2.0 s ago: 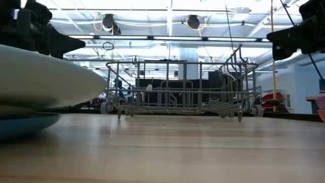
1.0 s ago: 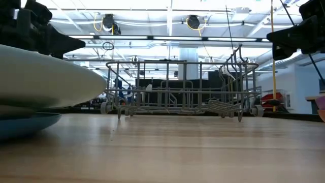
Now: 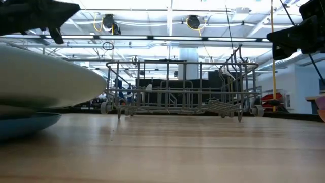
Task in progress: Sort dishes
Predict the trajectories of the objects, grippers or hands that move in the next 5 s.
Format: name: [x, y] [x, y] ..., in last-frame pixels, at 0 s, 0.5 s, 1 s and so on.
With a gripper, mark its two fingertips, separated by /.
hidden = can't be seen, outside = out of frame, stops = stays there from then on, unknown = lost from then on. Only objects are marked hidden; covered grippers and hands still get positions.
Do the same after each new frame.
pale green plate: [41, 78] [41, 78] [41, 78] [41, 82] [43, 85] [47, 85] [51, 85] [59, 44] [63, 36] [43, 20] [30, 10]
beige plate: [13, 112] [13, 112] [13, 112] [16, 112] [20, 113] [22, 113] [25, 112] [28, 111] stops
blue plate: [21, 126] [21, 126] [21, 126] [21, 126] [25, 127] [30, 128] [36, 129] stops
robot's left gripper: [80, 7]/[80, 7] [82, 48]/[78, 42] [63, 83]/[48, 71] [55, 110]/[39, 102] [61, 118]/[50, 114] [66, 112]/[66, 112] [84, 92]/[84, 92] [102, 55]/[102, 55] [105, 40]/[105, 40] [100, 9]/[100, 9] outside
robot's right gripper: [268, 36]/[268, 37] [268, 36]/[268, 37] [268, 36]/[268, 37] [268, 36]/[268, 37] [268, 37]/[268, 37] [268, 37]/[268, 37] [268, 36]/[268, 37] [268, 37]/[268, 37] [268, 36]/[268, 36] [265, 28]/[265, 28] [266, 9]/[265, 9]

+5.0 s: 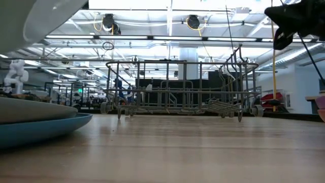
pale green plate: [30, 10] [57, 7] [80, 4] [88, 4] [114, 6] [128, 8] [131, 8] [146, 9] [146, 8] [156, 9] [168, 15]
robot's right gripper: [266, 9]/[265, 9] outside outside outside outside outside outside outside outside outside outside

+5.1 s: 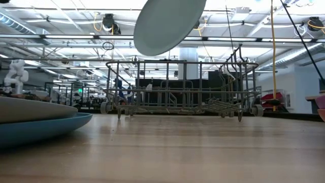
pale green plate: [171, 16] [167, 31] [163, 38] [163, 45] [163, 49] [164, 50] stops
robot's left gripper: outside outside outside outside outside outside outside [136, 4]/[139, 8] [147, 22]/[146, 25] [149, 21]/[147, 26] [152, 26]/[151, 29]
robot's right gripper: outside [186, 1]/[186, 1] [181, 9]/[181, 9] [181, 13]/[181, 13] [178, 20]/[178, 20] [178, 23]/[178, 23] [178, 23]/[178, 23] [178, 23]/[178, 23] [177, 23]/[178, 23] [175, 22]/[175, 22] [174, 22]/[174, 22]

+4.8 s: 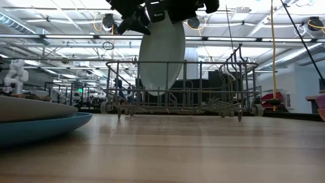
pale green plate: [162, 51] [166, 52] [170, 52] [158, 50] [137, 36] [137, 43] [140, 56] [141, 50] [144, 48] [145, 54] [145, 59]
gray wire dish rack: [182, 88] [182, 88] [182, 88] [182, 88] [182, 88] [182, 88] [183, 88] [185, 88] [189, 87] stops
robot's left gripper: [151, 26]/[149, 32] [152, 25]/[152, 25] [152, 25]/[152, 25] [147, 21]/[147, 21] [128, 3]/[128, 3] [132, 12]/[132, 12] [140, 22]/[140, 22] [144, 15]/[144, 15] [144, 17]/[144, 17] [147, 28]/[147, 28] [150, 29]/[148, 30]
robot's right gripper: [174, 22]/[174, 22] [175, 22]/[175, 22] [170, 15]/[174, 14] outside outside outside outside stops

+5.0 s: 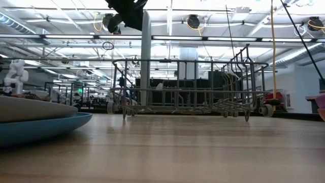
pale green plate: [145, 59] [145, 60] [148, 66] stops
robot's left gripper: [150, 29]/[148, 30] [150, 29]/[148, 30] [150, 28]/[146, 33] [143, 14]/[140, 18] [106, 8]/[97, 3] [44, 1]/outside outside outside outside outside outside

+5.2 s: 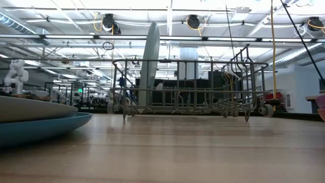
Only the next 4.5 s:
blue plate: [36, 129] [36, 129] [36, 129] [36, 129] [36, 129] [33, 128] [31, 127] [28, 126] [36, 118] [48, 107]

